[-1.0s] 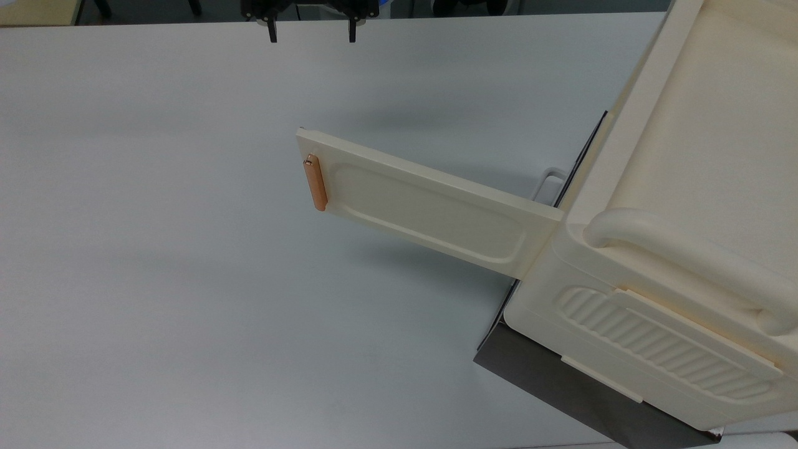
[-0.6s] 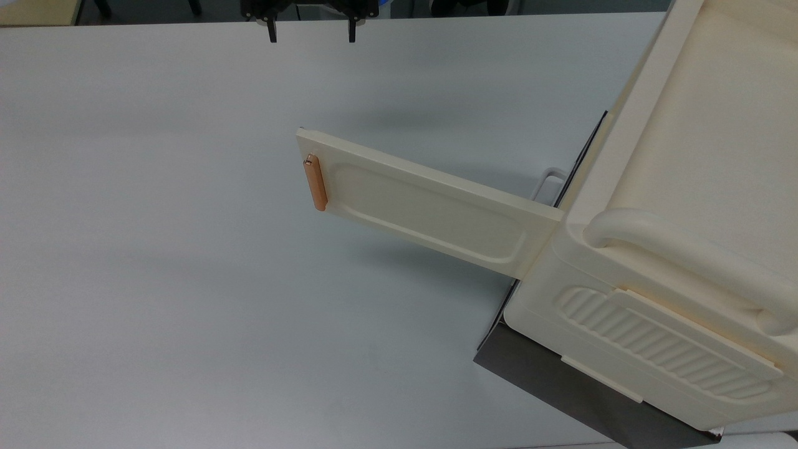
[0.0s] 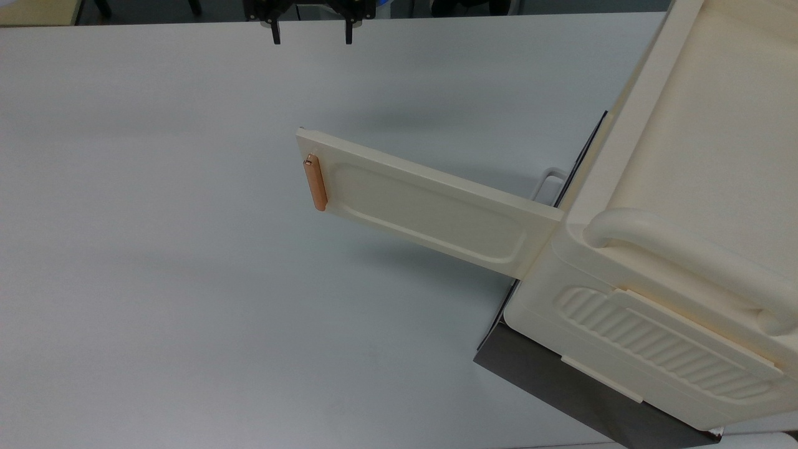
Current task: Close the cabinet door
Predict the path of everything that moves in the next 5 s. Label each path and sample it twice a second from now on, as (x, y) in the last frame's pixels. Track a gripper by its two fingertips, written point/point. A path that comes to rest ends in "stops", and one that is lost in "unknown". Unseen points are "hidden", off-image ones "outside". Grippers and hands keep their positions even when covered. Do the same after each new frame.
cream cabinet door with orange handle: (426, 206) (426, 206) (426, 206) (426, 206) (426, 206) (426, 206) (471, 172) (528, 145) (561, 143) (590, 157) (591, 157)
gripper: (280, 40)/(347, 40) (308, 47)/(321, 47) (317, 58)/(317, 58) (324, 86)/(325, 86) (315, 140)/(316, 140) (318, 169)/(318, 169) (395, 113)/(396, 113) (418, 90)/(419, 90) (540, 70)/(541, 70) (599, 58)/(600, 57) (602, 58)/(603, 58)

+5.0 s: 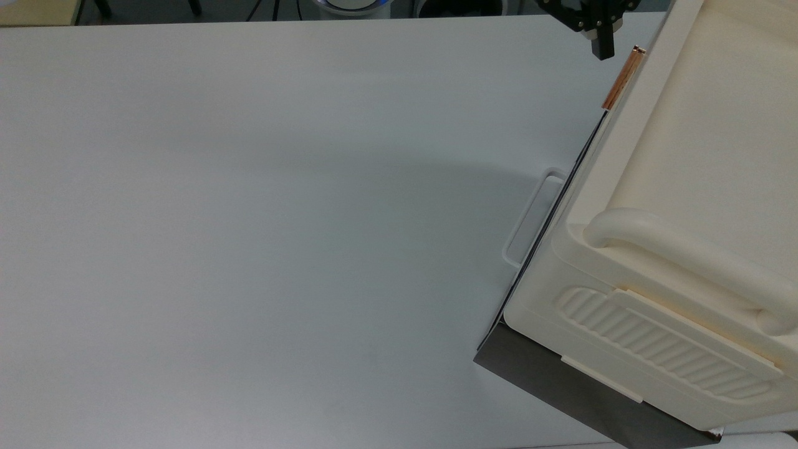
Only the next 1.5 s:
gripper: (603, 57)/(604, 57) (438, 84)/(439, 84) (325, 60)/(339, 61) (288, 48)/(356, 55)

